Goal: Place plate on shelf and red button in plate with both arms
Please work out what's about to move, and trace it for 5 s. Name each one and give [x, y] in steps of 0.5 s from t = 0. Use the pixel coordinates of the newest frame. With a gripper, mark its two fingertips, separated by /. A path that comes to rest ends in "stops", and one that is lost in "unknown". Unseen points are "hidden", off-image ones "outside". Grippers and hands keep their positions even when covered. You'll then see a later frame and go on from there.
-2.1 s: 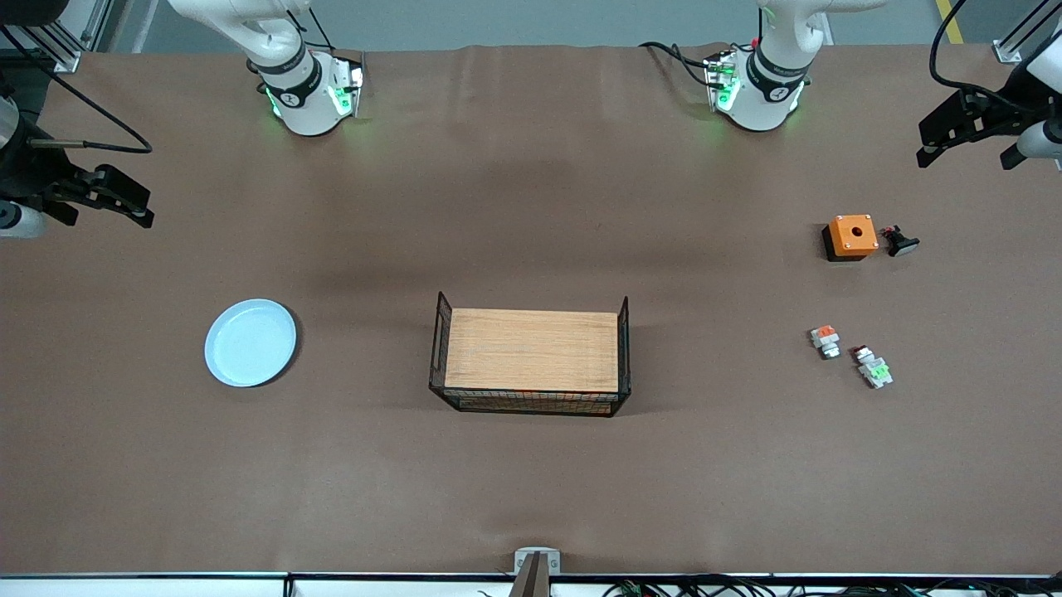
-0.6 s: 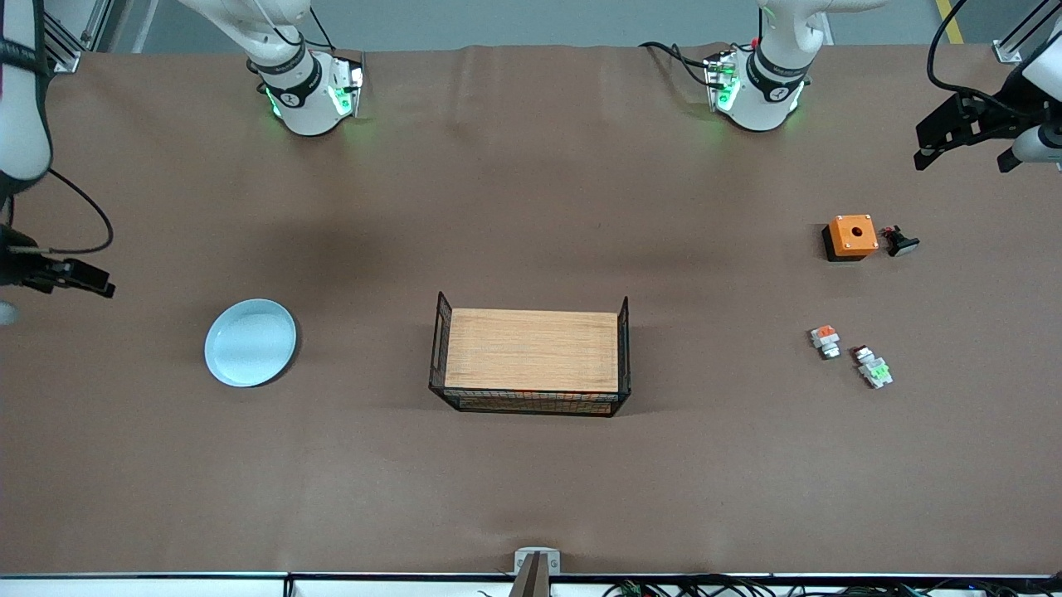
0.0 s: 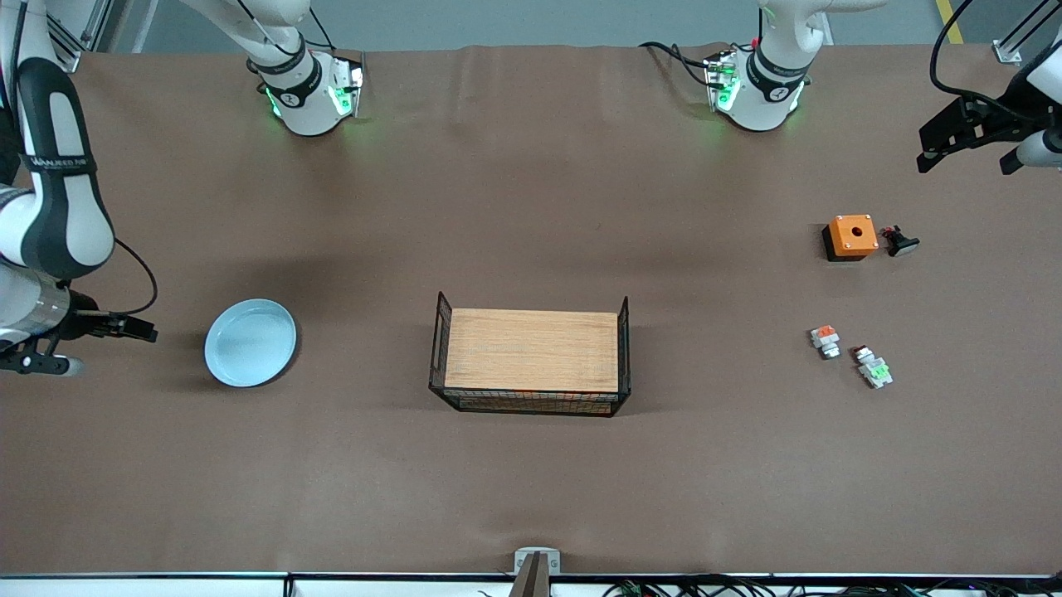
light blue plate: [251, 343] [251, 343] [251, 343] [251, 343] [252, 344] [255, 345] [252, 340] [238, 315] [227, 249] [268, 209] [344, 209]
robot's left gripper: [922, 168]/[999, 169] [913, 187]/[989, 190] [908, 190]/[984, 194] [897, 183]/[972, 188] [903, 183]/[978, 187] [905, 183]/[980, 186] [905, 183]/[981, 187] [907, 193]/[983, 197] stops
robot's right gripper: [102, 331]/[150, 336] [130, 345]/[175, 349] [165, 345]/[204, 349] [184, 338]/[211, 341] [206, 338]/[223, 340] [213, 339]/[217, 340] [210, 341]/[211, 341] [190, 318]/[191, 318] [163, 239]/[165, 239] [214, 164]/[215, 165] [308, 156]/[309, 157]

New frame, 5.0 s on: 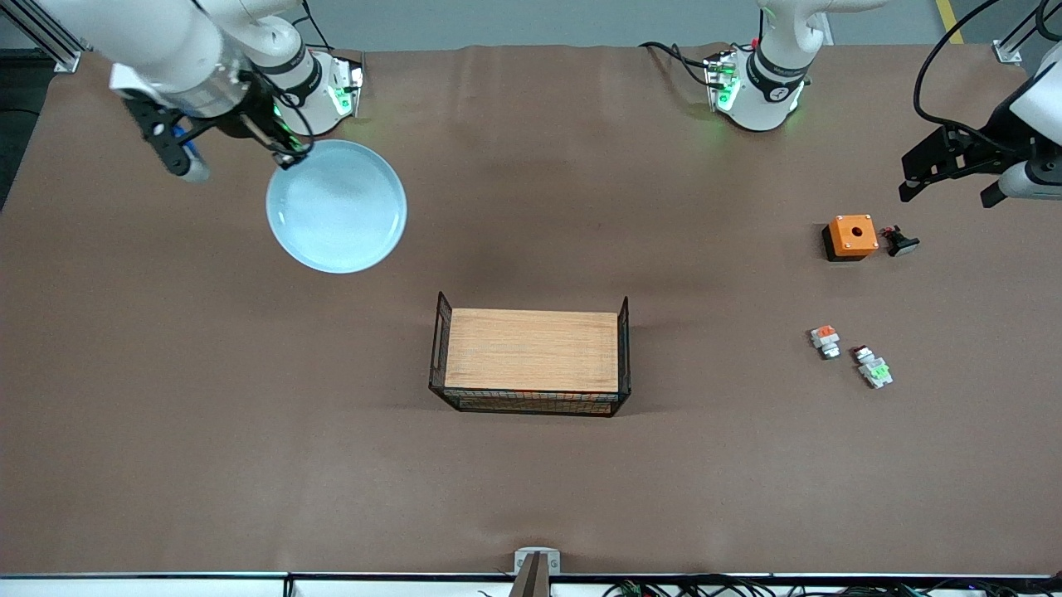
light blue plate: [337, 206] [414, 250] [469, 291] [507, 316] [515, 331] stops
robot's left gripper: [905, 197]/[980, 202] [904, 197]/[980, 202] [903, 198]/[978, 203] [901, 198]/[975, 204] [897, 199]/[971, 204] [897, 199]/[971, 204] [896, 199]/[970, 205] [874, 222]/[943, 228] [864, 257]/[929, 263] [847, 273]/[906, 277] [851, 308]/[909, 310]
robot's right gripper: [298, 155]/[300, 156] [402, 193]/[403, 195] [480, 231]/[480, 233] [507, 258]/[507, 260] [514, 278]/[514, 280] [516, 284]/[516, 288] [519, 285]/[519, 297] [513, 271]/[512, 318] [440, 221]/[446, 278] [251, 159]/[278, 216] [66, 165]/[110, 207]

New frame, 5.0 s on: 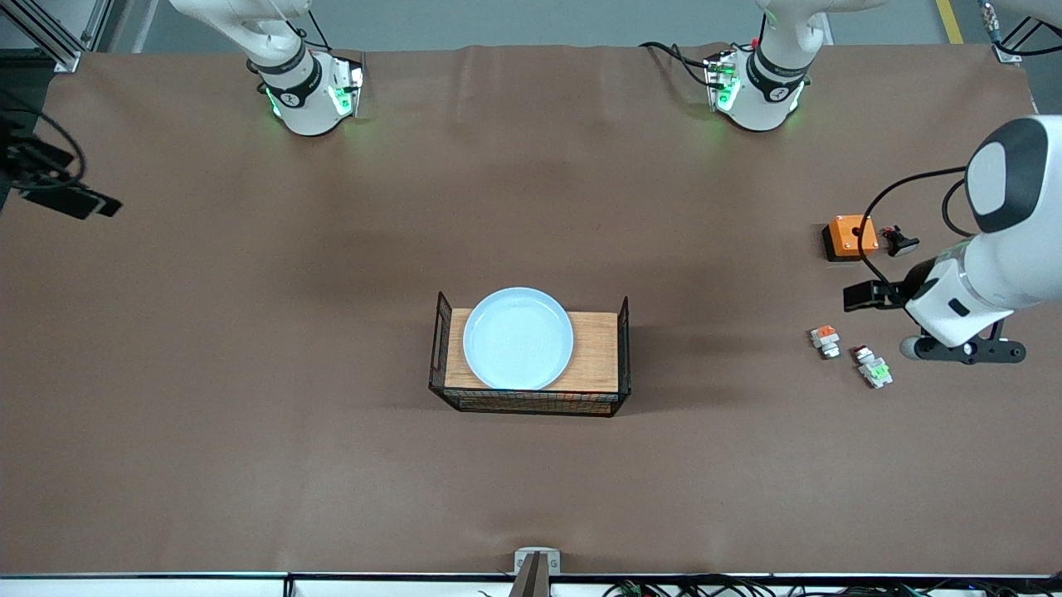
red button with white-green body: [873, 368] [873, 368] [873, 368] [873, 368] [873, 368] [873, 368] [891, 360] [863, 326] [825, 287] [766, 274] [699, 255]
robot's left gripper: [848, 305]/[907, 307] [897, 349]/[950, 347] [881, 376]/[927, 368] [868, 382]/[909, 370] [859, 377]/[897, 364] [862, 375]/[887, 366] [875, 371]/[893, 365] [893, 337]/[914, 329] [819, 299]/[839, 284] [766, 289]/[778, 268] [700, 270]/[709, 247]
robot's right gripper: [78, 163]/[120, 207] [5, 203]/[55, 232] [30, 227]/[87, 250] [44, 248]/[103, 267] [30, 261]/[93, 277] stops

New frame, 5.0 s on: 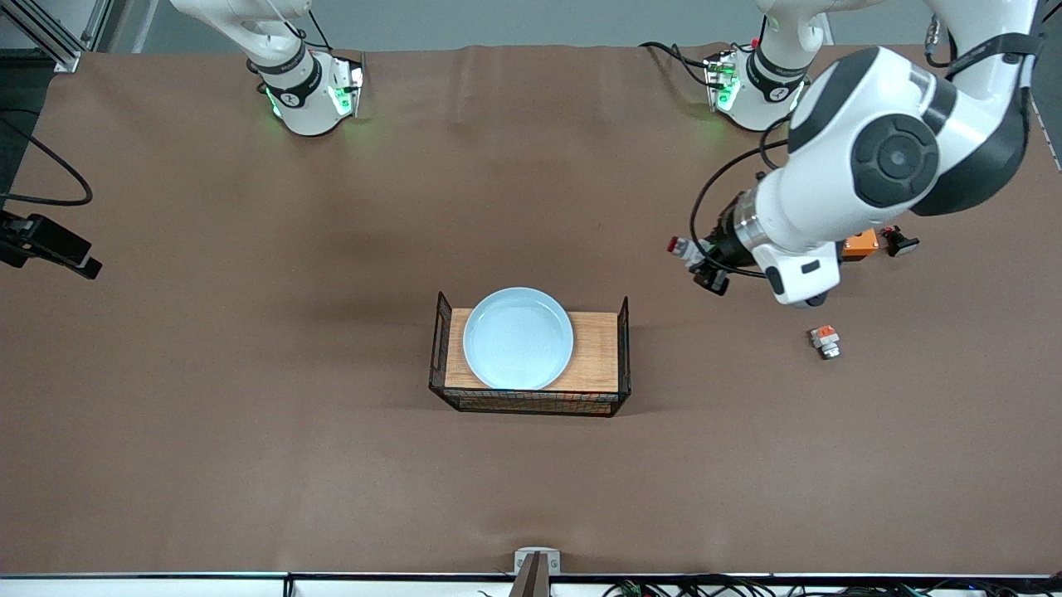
red button with white-green body: [695, 254] [601, 265] [563, 300] [538, 324] [532, 333] stops
robot's left gripper: [696, 270]/[705, 247] [604, 281]/[609, 258] [565, 324]/[568, 302] [545, 340]/[547, 318] [535, 342]/[537, 322] [529, 348]/[532, 319] [540, 354]/[547, 306] [576, 309]/[590, 258] [723, 279]/[761, 230] [917, 278]/[971, 249] [898, 272]/[958, 255]

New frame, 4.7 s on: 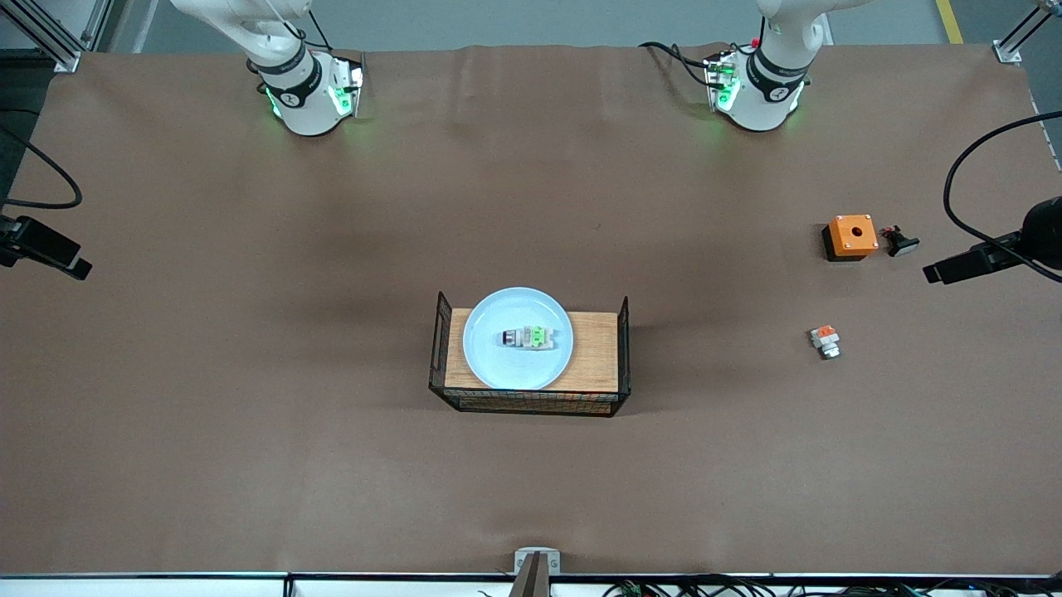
robot's left gripper: [929, 274]/[987, 252] [870, 269]/[931, 255] [850, 265]/[913, 254] [843, 253]/[906, 243] [836, 247]/[903, 238] [863, 217]/[933, 208] [873, 180]/[943, 173] [868, 190]/[936, 185] stops

